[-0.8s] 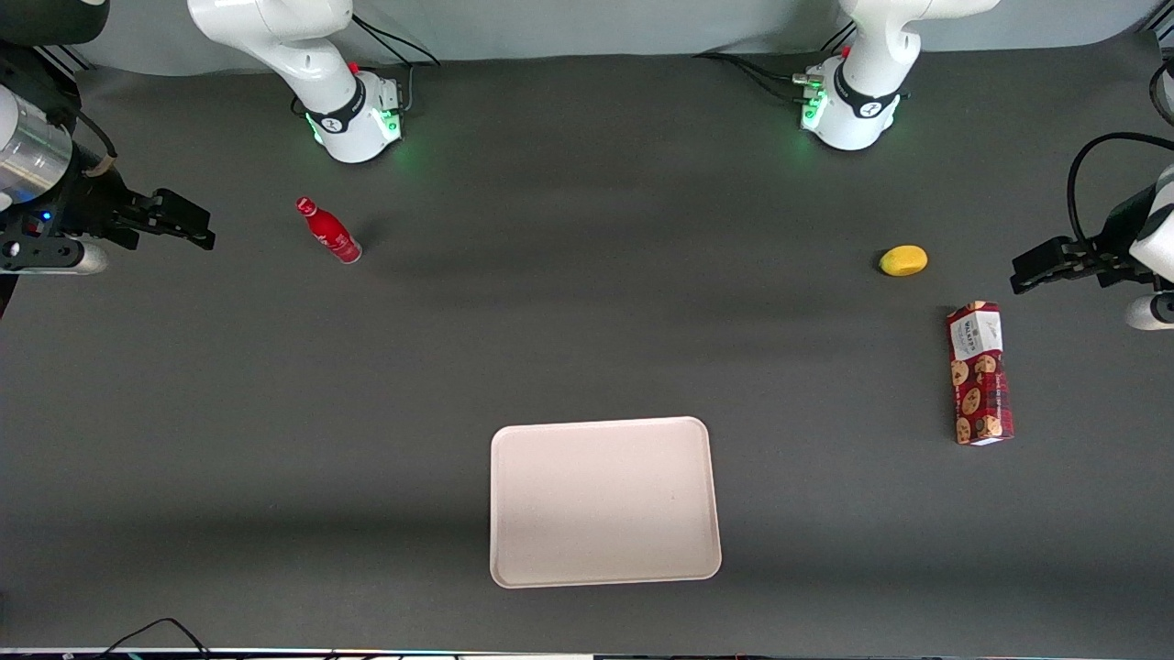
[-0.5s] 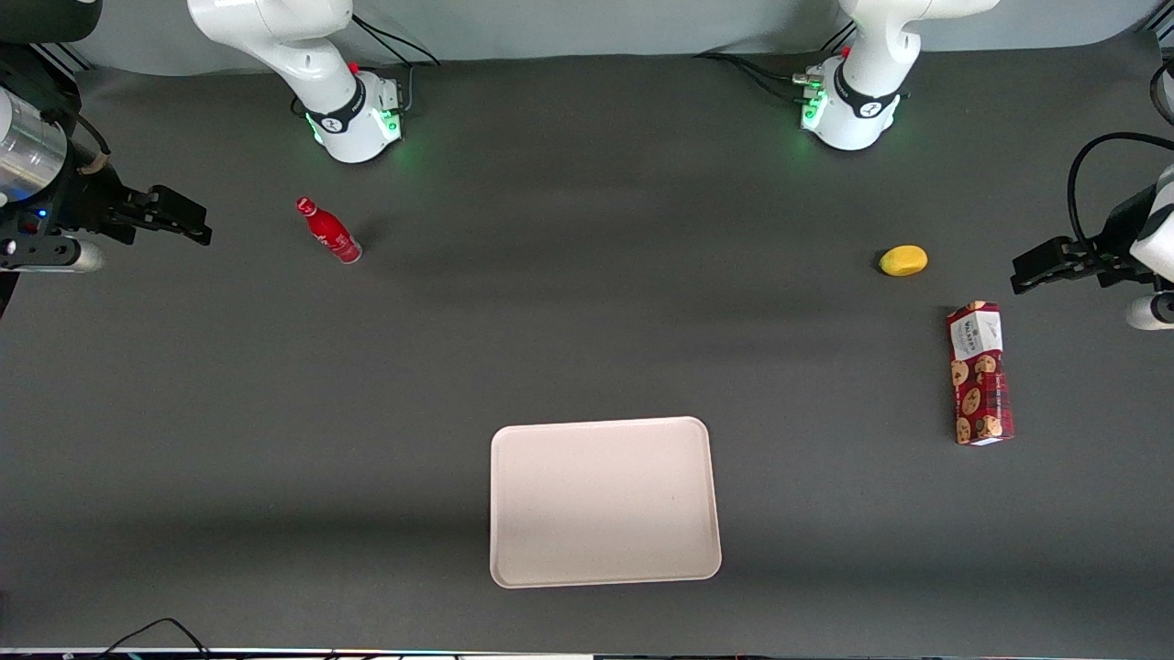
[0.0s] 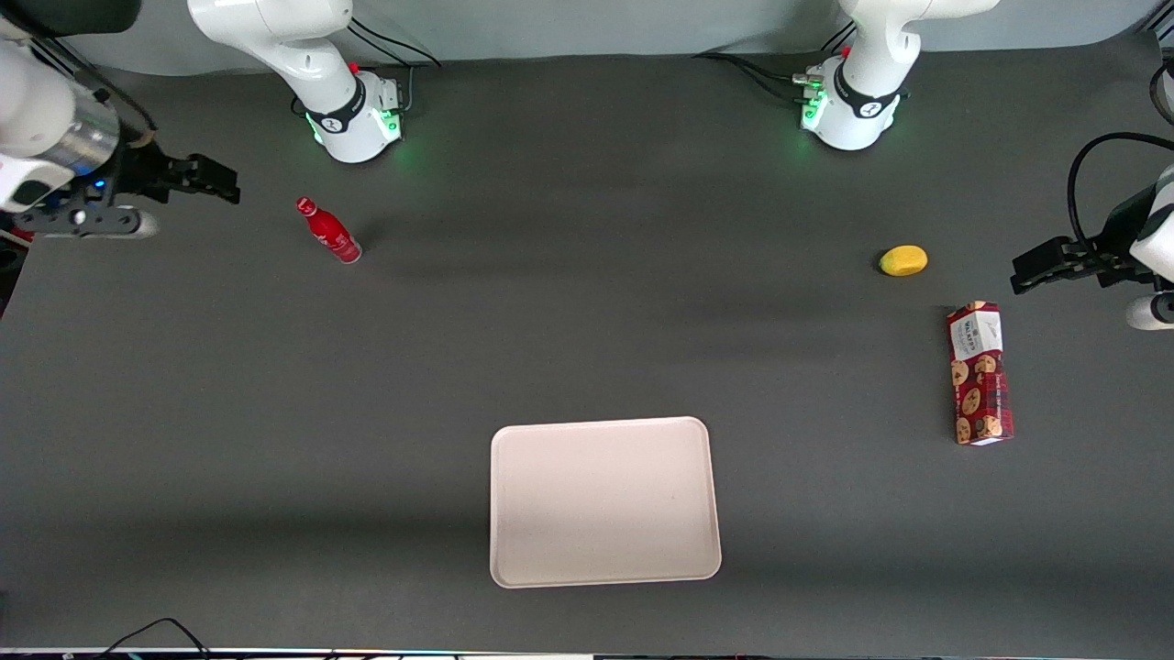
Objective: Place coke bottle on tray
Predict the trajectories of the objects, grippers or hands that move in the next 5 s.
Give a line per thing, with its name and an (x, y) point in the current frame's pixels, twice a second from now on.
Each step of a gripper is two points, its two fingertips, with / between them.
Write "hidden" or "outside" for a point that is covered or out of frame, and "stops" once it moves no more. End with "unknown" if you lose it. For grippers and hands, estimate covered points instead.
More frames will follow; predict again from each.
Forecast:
red coke bottle: (330, 231) (330, 231) (330, 231) (330, 231) (330, 231) (330, 231) (331, 232) (354, 278) (377, 324) (414, 382) (479, 452)
gripper: (172, 197)/(237, 198) (249, 186)/(302, 186) (275, 203)/(324, 202) (283, 211)/(331, 211) (290, 216)/(331, 217) (307, 219)/(322, 219) (307, 220)/(322, 220) (300, 237)/(316, 237) (291, 260)/(309, 258) (379, 361)/(399, 357) (449, 457)/(467, 456)

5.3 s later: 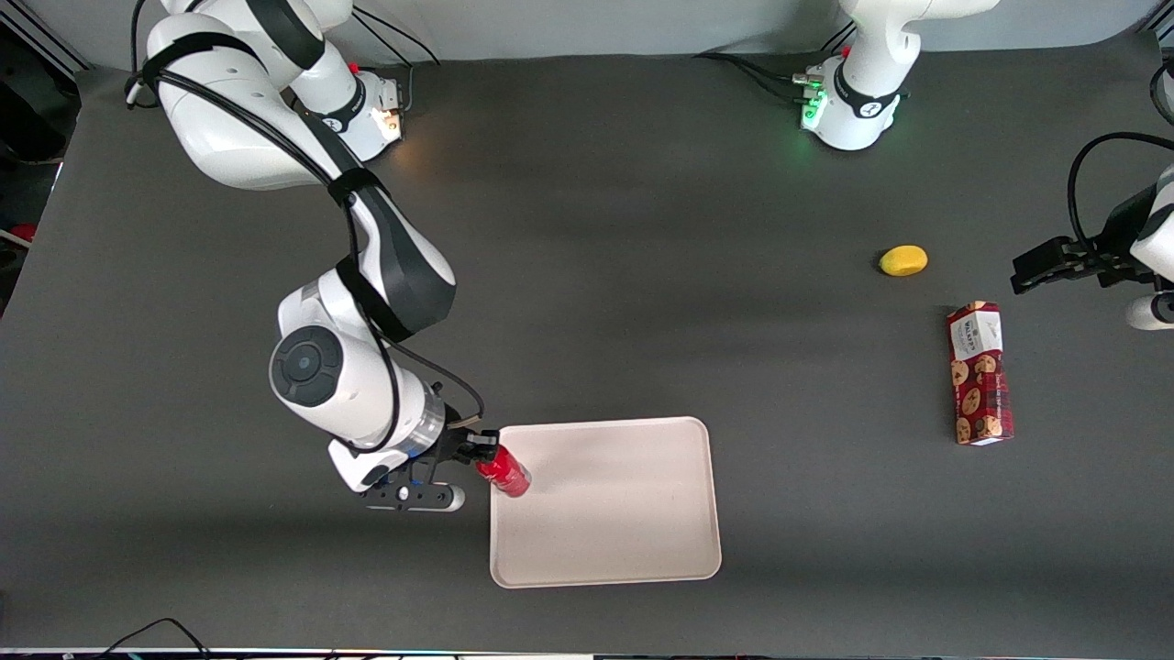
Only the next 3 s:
gripper: (471, 458)/(489, 458) (480, 449)/(497, 450) (481, 449)/(498, 450) (470, 449)/(509, 452) (406, 435)/(467, 440) (210, 317)/(283, 315) (169, 247)/(237, 245)

